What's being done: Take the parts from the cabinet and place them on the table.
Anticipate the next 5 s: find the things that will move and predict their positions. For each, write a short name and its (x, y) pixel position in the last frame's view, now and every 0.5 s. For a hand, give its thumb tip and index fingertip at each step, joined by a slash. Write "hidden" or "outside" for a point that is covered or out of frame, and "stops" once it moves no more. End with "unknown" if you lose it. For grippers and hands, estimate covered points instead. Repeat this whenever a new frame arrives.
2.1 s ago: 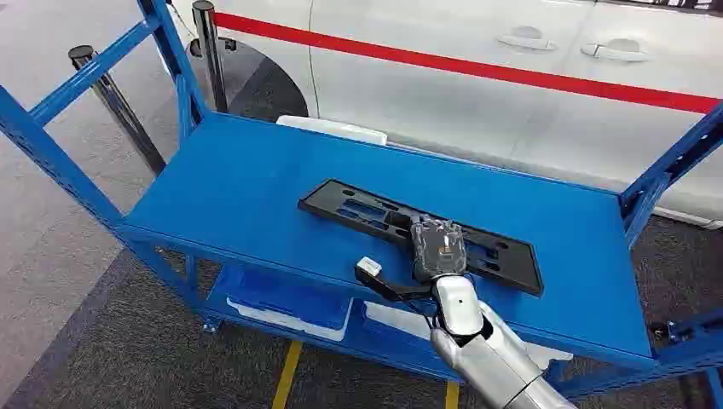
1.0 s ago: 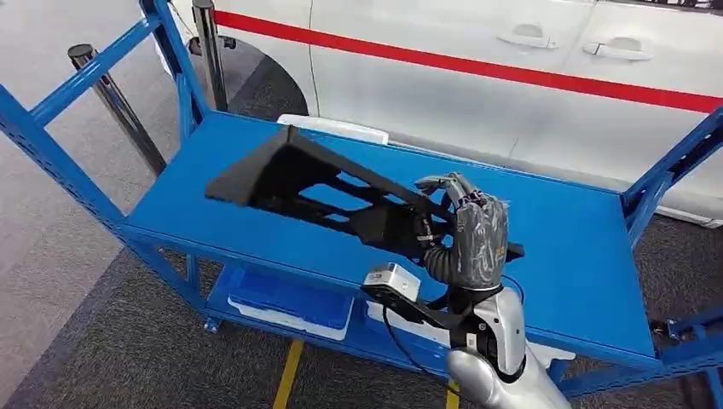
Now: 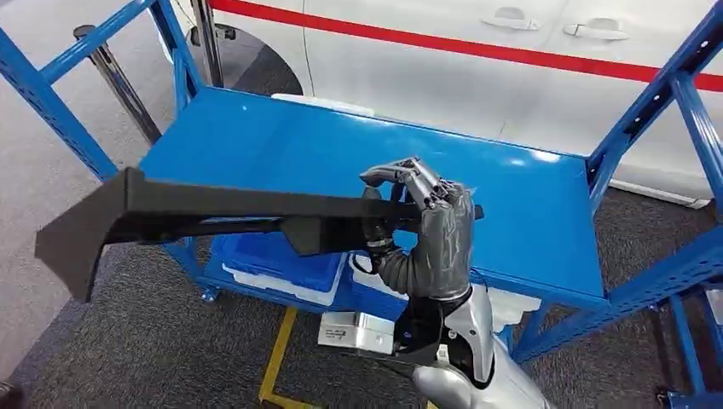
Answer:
black plastic license plate bracket: (254, 221) (325, 224) (383, 224) (390, 218) (383, 224) (351, 241) (329, 254) (334, 262) (338, 269) (349, 277) (384, 280)
right robot hand: (371, 194)/(361, 176) (440, 206)/(432, 189) (495, 214)/(488, 198) (491, 213)/(483, 196) (478, 215)/(470, 201) (442, 220)/(435, 204) (408, 226)/(399, 211) (405, 236)/(395, 220) (405, 249)/(395, 227) (411, 253)/(400, 234) (448, 258)/(437, 240)
standing person's hand: outside outside outside outside outside (7, 82)/(21, 88) (57, 67)/(73, 72) (153, 49)/(166, 54) (247, 27)/(257, 32) (335, 20)/(343, 25) (425, 22)/(432, 28)

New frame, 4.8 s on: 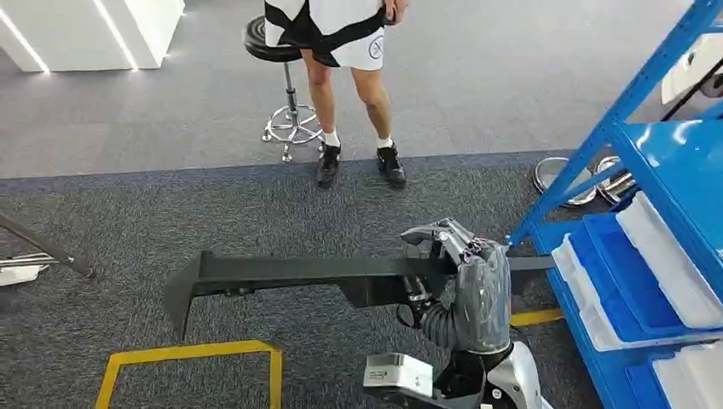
black plastic license plate bracket: (355, 280) (427, 280) (433, 275) (438, 270) (409, 274) (395, 295) (451, 323) (486, 327) (461, 301) (537, 333) (519, 327)
right robot hand: (412, 254)/(401, 236) (500, 264)/(490, 246) (491, 255)/(481, 238) (481, 246)/(471, 230) (452, 251)/(442, 235) (436, 255)/(426, 241) (485, 264)/(477, 249) (506, 271)/(497, 256) (497, 252)/(488, 238) (577, 285)/(567, 269) (562, 275)/(552, 259)
standing person's hand: (390, 17)/(396, 23) (478, 31)/(486, 36) (563, 56)/(572, 62) (648, 81)/(657, 88) outside outside outside outside outside outside outside

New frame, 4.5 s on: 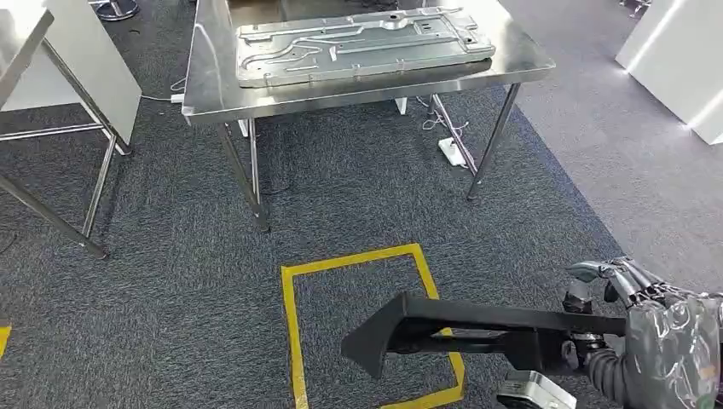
black plastic license plate bracket: (537, 333) (519, 327) (501, 320) (526, 298) (567, 272) (580, 241) (555, 228) (558, 221) (571, 215) (586, 199) (606, 141)
right robot hand: (577, 285)/(567, 269) (562, 275)/(552, 259) (546, 265)/(537, 250) (572, 240)/(562, 225) (616, 209)/(605, 195) (639, 183)/(627, 168) (599, 181)/(586, 166) (604, 179)/(592, 165) (626, 176)/(613, 162) (646, 162)/(633, 149) (663, 110)/(649, 95)

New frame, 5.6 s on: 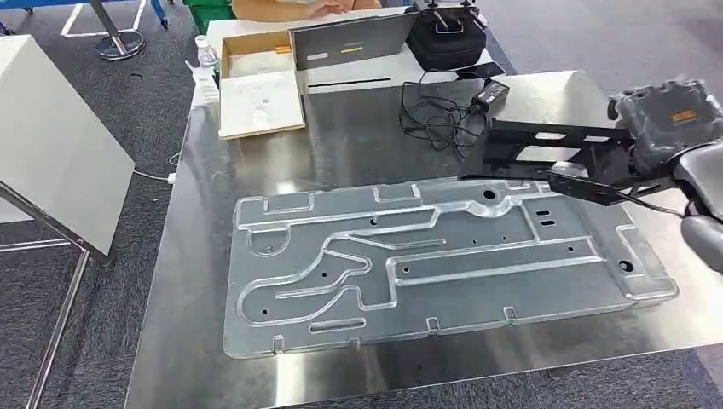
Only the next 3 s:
black plastic license plate bracket: (610, 156) (550, 212) (499, 209) (488, 215) (439, 236) (432, 248) (431, 252)
right robot hand: (622, 132)/(610, 112) (515, 203)/(519, 176) (482, 194)/(474, 143) (491, 177)/(485, 135) (497, 114)/(482, 95) outside (418, 66)/(425, 2)
seated person's hand: (333, 11)/(347, 10) (332, 20)/(345, 20) (326, 33)/(339, 33) (328, 26)/(340, 26) (337, 17)/(350, 16) stops

